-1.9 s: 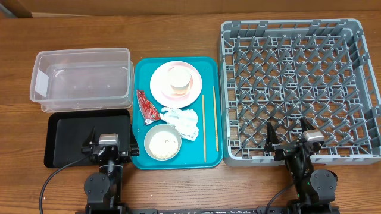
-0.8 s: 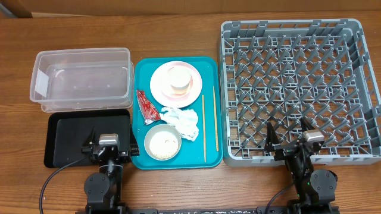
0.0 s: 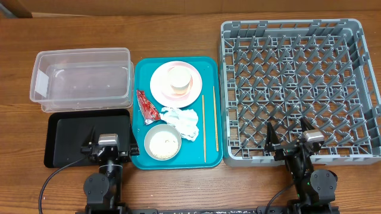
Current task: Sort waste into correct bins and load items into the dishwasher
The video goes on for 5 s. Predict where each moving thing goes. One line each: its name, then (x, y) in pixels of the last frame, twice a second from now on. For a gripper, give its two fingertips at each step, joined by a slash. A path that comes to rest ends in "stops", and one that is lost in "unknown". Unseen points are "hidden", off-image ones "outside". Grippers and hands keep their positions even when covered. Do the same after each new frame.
robot's left gripper: (95, 126)/(129, 124) (108, 120)/(140, 124) (116, 121)/(148, 123) (140, 117)/(144, 116) (132, 115)/(139, 113) (136, 115)/(146, 111) (142, 115)/(154, 111) (140, 117)/(154, 112) (140, 119)/(153, 114) (145, 119)/(149, 117) (145, 102)/(145, 102)

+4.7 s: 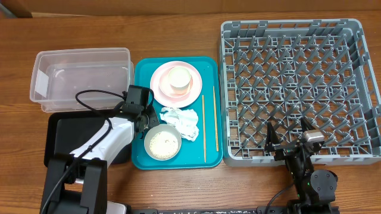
red wrapper: hidden hidden (93, 45) hidden hidden (80, 86) stops
robot's left gripper: (147, 119)/(147, 119) (140, 81)/(140, 81) (104, 72)/(104, 72) (85, 84)/(88, 80) (89, 73)/(99, 61) (140, 88)/(156, 80) (183, 122)/(200, 122) (178, 124)/(199, 123) (174, 121)/(197, 120) (175, 121)/(197, 122) (173, 122)/(195, 123)

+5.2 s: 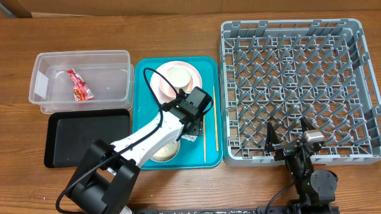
crumpled white napkin: (181, 124) (181, 125) (181, 125) (182, 127) (182, 114) (155, 100) (118, 86) (110, 83) stops
robot's left gripper: (172, 123)/(193, 125) (170, 124)/(193, 128) (174, 122)/(195, 126) (176, 126)/(196, 129) (187, 120)/(187, 120) (143, 71)/(143, 71) (106, 79)/(113, 76) (104, 84)/(121, 76) (154, 107)/(160, 107) (183, 146)/(183, 146) (176, 149)/(180, 150)

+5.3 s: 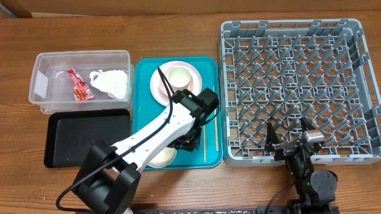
grey bowl: (158, 149) (158, 149) (158, 149) (156, 143) (151, 130) (128, 125) (97, 123) (96, 117) (82, 116) (80, 118) (78, 117)
white rice: (160, 152) (160, 152) (160, 152) (157, 145) (152, 132) (128, 127) (97, 125) (96, 124) (83, 139) (84, 145) (85, 144)
robot's left gripper: (173, 146)/(182, 148) (172, 154)/(179, 155) (175, 155)/(176, 155) (176, 153)/(176, 153) (176, 133)/(176, 133) (133, 114)/(133, 114) (107, 111)/(107, 111) (101, 110)/(101, 110) (81, 110)/(81, 110) (74, 114)/(74, 114) (73, 113)/(73, 113)

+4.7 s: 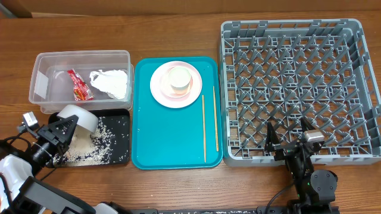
grey bowl: (79, 119) (78, 114) (77, 112) (80, 114) (101, 120) (131, 128) (161, 135) stops
robot's left gripper: (76, 117)/(76, 117) (74, 112)/(74, 112) (73, 111)/(73, 111) (75, 113)/(75, 113) (93, 108)/(93, 108) (155, 120)/(155, 120) (178, 137)/(178, 137) (167, 134)/(180, 135) (164, 88)/(181, 82) (149, 83)/(169, 75) (147, 74)/(161, 67)

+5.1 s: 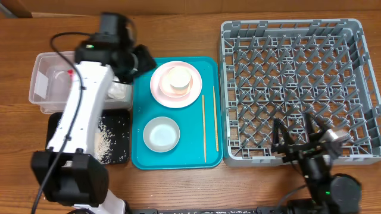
white cup: (179, 79) (179, 79) (179, 79) (179, 79) hidden hidden hidden hidden hidden hidden (210, 30)
robot's left gripper: (141, 71)/(154, 63) (92, 72)/(96, 53) (87, 78)/(98, 55) (55, 95)/(77, 73) (52, 96)/(75, 74) stops
robot's right gripper: (276, 118)/(306, 111) (257, 74)/(284, 70) (170, 90)/(191, 78) (171, 88)/(191, 75) (161, 76)/(174, 68) (164, 85)/(173, 79) (166, 86)/(175, 80) (169, 87)/(177, 81) (171, 84)/(175, 82) (171, 78)/(172, 78) (199, 42)/(199, 42)

